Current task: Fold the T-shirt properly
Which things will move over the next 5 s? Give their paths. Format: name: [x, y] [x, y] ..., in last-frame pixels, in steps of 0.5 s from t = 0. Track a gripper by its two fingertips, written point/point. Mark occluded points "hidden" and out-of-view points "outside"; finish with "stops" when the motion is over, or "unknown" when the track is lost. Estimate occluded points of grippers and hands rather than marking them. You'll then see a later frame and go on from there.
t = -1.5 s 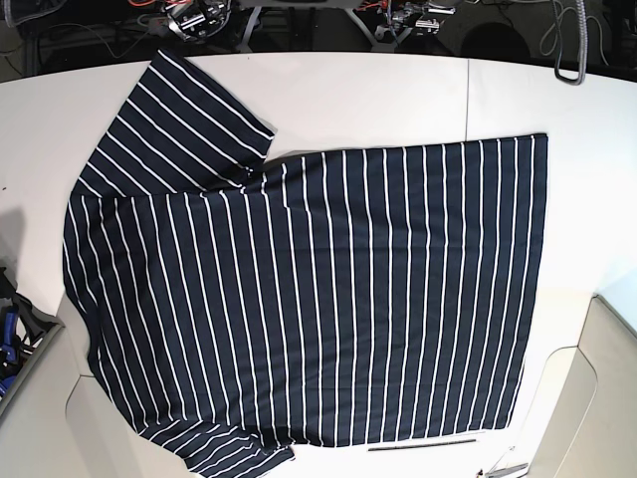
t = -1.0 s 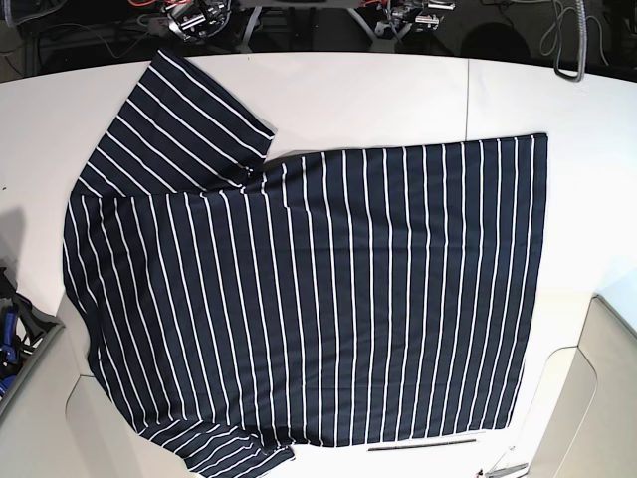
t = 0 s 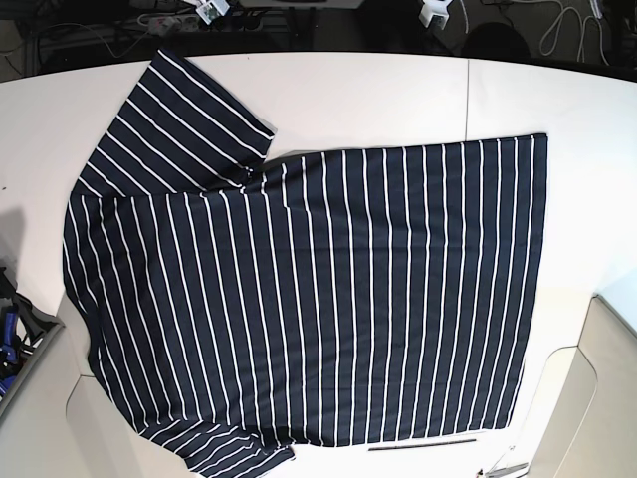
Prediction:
robot's left gripper: outside outside outside [506, 24]/[494, 22] [539, 69]/[516, 62] [561, 114]/[529, 107] [580, 140]/[553, 142] [572, 153]/[546, 157] [550, 158]/[525, 160] [532, 143]/[507, 142] [523, 134]/[508, 133]
robot's right gripper: outside outside outside [185, 61]/[172, 70] [110, 110]/[76, 115] [111, 87]/[81, 89] [118, 95]/[90, 95] [144, 94]/[116, 94] [160, 91]/[132, 92] [160, 91]/[133, 92] [171, 91]/[146, 91]

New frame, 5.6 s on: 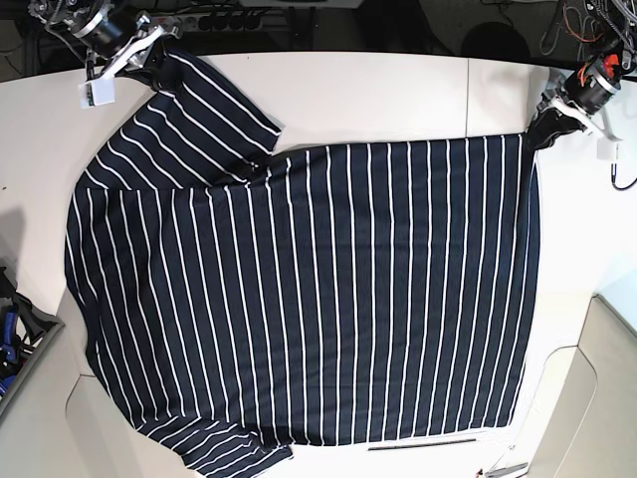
navy T-shirt with white stripes: [298, 279] [300, 276] [302, 273] [307, 269] [312, 263] [312, 279] [312, 303] [314, 313] [314, 320] stops
robot's left gripper: [522, 136]/[521, 136] [531, 137]/[529, 137] [558, 149]/[556, 149] [554, 137]/[552, 138] [576, 146]/[575, 146] [586, 195]/[585, 195] [556, 239]/[554, 238] [559, 267]/[557, 266] [564, 282]/[562, 282] [562, 266]/[557, 267] [574, 266]/[555, 270]
robot's right gripper: [172, 85]/[171, 85] [178, 90]/[177, 90] [153, 93]/[152, 93] [155, 78]/[154, 78] [130, 92]/[130, 92] [107, 154]/[106, 155] [102, 224]/[101, 224] [121, 299]/[121, 299] [129, 343]/[128, 343] [143, 319]/[129, 317] [131, 311]/[108, 303]

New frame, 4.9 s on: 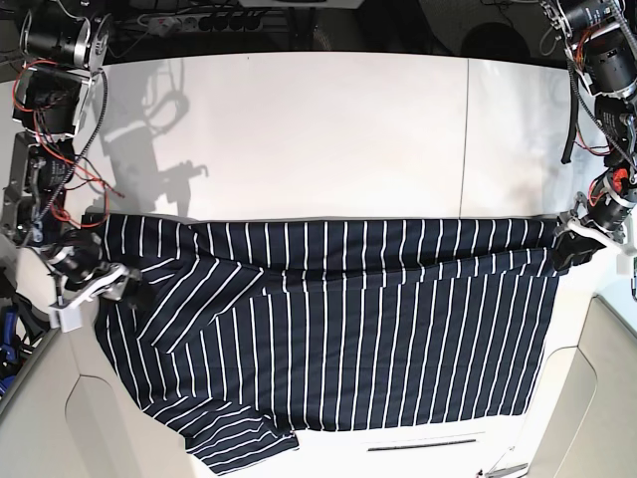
navy T-shirt with white stripes: [314, 323] [314, 323] [314, 323] [314, 323] [314, 319] [315, 306] [316, 284] [320, 248] [322, 226] [321, 219] [319, 215]
robot's left gripper: [570, 266]/[550, 269] [582, 253]/[566, 260] [569, 221]/[546, 230] [559, 234]/[534, 243] [550, 242]/[543, 245] [552, 246]/[550, 246] [558, 207]/[557, 207] [581, 158]/[580, 159] [578, 131]/[578, 131] [572, 129]/[571, 129] [576, 126]/[562, 129]
robot's right gripper: [150, 303]/[125, 298] [93, 262]/[74, 250] [96, 233]/[78, 221] [123, 247]/[106, 234] [142, 250]/[134, 246] [138, 241]/[137, 241] [135, 198]/[133, 198] [137, 144]/[136, 144] [135, 123]/[134, 123] [129, 112]/[127, 112] [138, 111]/[115, 112]

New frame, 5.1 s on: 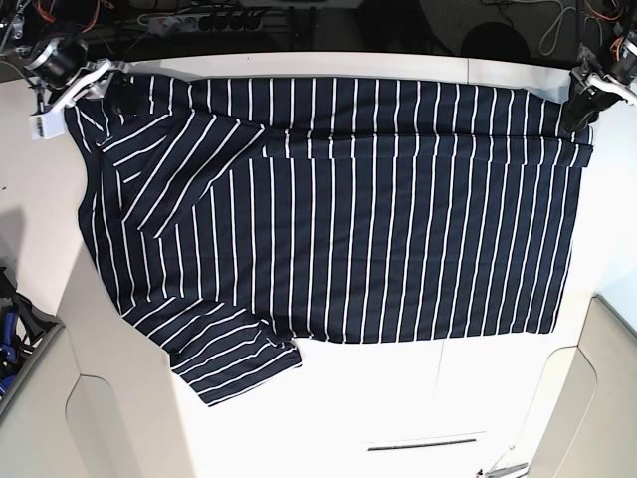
robot's left gripper: [577, 126]/[563, 129] [612, 131]/[598, 137] outside/[624, 194] [609, 257]/[584, 258] [587, 297]/[559, 304] [587, 287]/[560, 300] [567, 292]/[541, 305] [557, 298]/[530, 312] [550, 300]/[523, 314] [539, 320]/[538, 321] [553, 320]/[551, 321]
robot's right gripper: [131, 113]/[108, 113] [63, 152]/[41, 149] [31, 245]/[10, 238] [84, 321]/[63, 313] [90, 317]/[70, 307] [99, 304]/[79, 293] [130, 309]/[110, 298] [153, 314]/[133, 304] [164, 315]/[145, 305] [157, 307]/[155, 306] [151, 314]/[149, 313]

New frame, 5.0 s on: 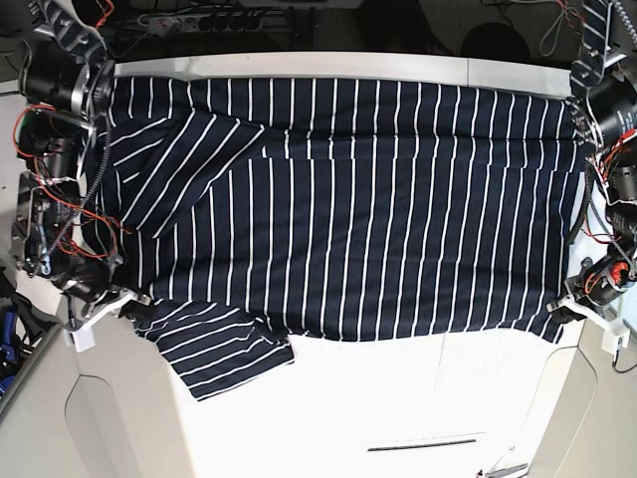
navy T-shirt with white stripes: [320, 213] [320, 193] [319, 173] [319, 167] [321, 167] [323, 167] [326, 165] [331, 158] [335, 149] [334, 141] [334, 141]
robot's left gripper: [552, 320]/[551, 321] [574, 303]/[573, 304] [577, 250]/[576, 250] [573, 232]/[572, 232] [575, 236]/[573, 236] [575, 235]/[574, 235] [575, 236]/[574, 236] [591, 225]/[590, 225] [590, 192]/[589, 192] [589, 162]/[581, 161] [625, 190]/[609, 190]
robot's right gripper: [148, 316]/[146, 315] [126, 288]/[124, 288] [133, 226]/[131, 226] [127, 231]/[103, 227] [125, 293]/[101, 285] [198, 290]/[174, 284] [198, 289]/[197, 289] [180, 265]/[179, 265] [181, 202]/[180, 202] [162, 154]/[161, 155] [147, 187]/[118, 191]

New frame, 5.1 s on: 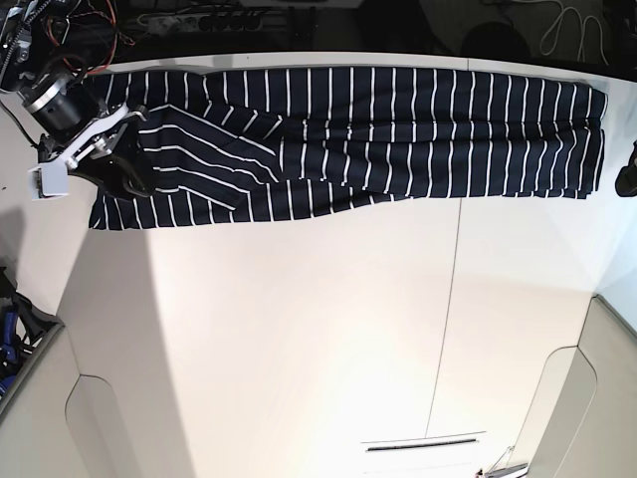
navy T-shirt with white stripes: [334, 141] [334, 141] [334, 141] [334, 141] [335, 141] [337, 148] [334, 157] [319, 157] [297, 152] [285, 153] [279, 157]
robot's left gripper: [633, 191]/[617, 192] [611, 155]/[588, 159] [608, 148]/[583, 152] [599, 136]/[576, 141] [579, 139]/[576, 139] [587, 166]/[584, 166] [601, 209]/[598, 209] [449, 199]/[445, 196] [354, 171]/[332, 150] [344, 167]/[322, 146] [376, 192]/[352, 171]
robot's right gripper: [146, 193]/[129, 196] [188, 158]/[188, 158] [188, 156]/[188, 156] [190, 159]/[190, 159] [192, 167]/[192, 167] [189, 174]/[188, 174] [171, 189]/[160, 190] [148, 193]/[128, 193] [133, 167]/[104, 164] [167, 154]/[141, 149] [161, 156]/[159, 156]

